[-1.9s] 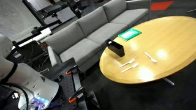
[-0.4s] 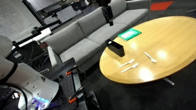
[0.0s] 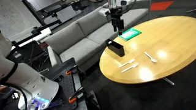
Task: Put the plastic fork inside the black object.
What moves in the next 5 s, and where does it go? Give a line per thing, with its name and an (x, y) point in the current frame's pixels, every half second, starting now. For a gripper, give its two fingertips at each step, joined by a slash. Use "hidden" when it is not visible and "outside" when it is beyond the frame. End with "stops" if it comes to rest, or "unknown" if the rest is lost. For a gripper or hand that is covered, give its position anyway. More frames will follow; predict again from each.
white plastic fork: (127, 63) (127, 63) (127, 63) (127, 63) (127, 63) (127, 63) (127, 63) (127, 63) (127, 63) (126, 62) (128, 59)
gripper: (121, 35)/(116, 32) (123, 45)/(119, 40) (124, 45)/(119, 41) (127, 55)/(122, 49) (129, 62)/(123, 56) (129, 64)/(124, 58) (130, 64)/(125, 58) (130, 65)/(126, 59) (129, 65)/(126, 60) (128, 63)/(127, 62) (131, 59)/(130, 59)

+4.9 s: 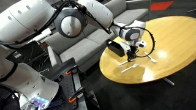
white plastic fork: (127, 61) (131, 53) (131, 47) (126, 42) (118, 38) (111, 36) (111, 35) (112, 33) (113, 34) (114, 37) (114, 39)
gripper: (129, 61)/(128, 61) (134, 52)/(134, 51) (135, 45)/(134, 44) (129, 39)/(128, 39) (121, 34)/(120, 34) (113, 33)/(112, 33) (111, 31)/(111, 31) (113, 29)/(112, 29) (114, 32)/(113, 32) (115, 34)/(114, 34) (115, 37)/(114, 37)

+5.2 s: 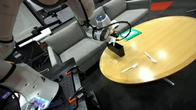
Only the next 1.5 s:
white plastic fork: (114, 40) (113, 44) stops
gripper: (115, 39)/(114, 39) (116, 40)/(112, 40) (118, 35)/(109, 36) (115, 26)/(106, 28)

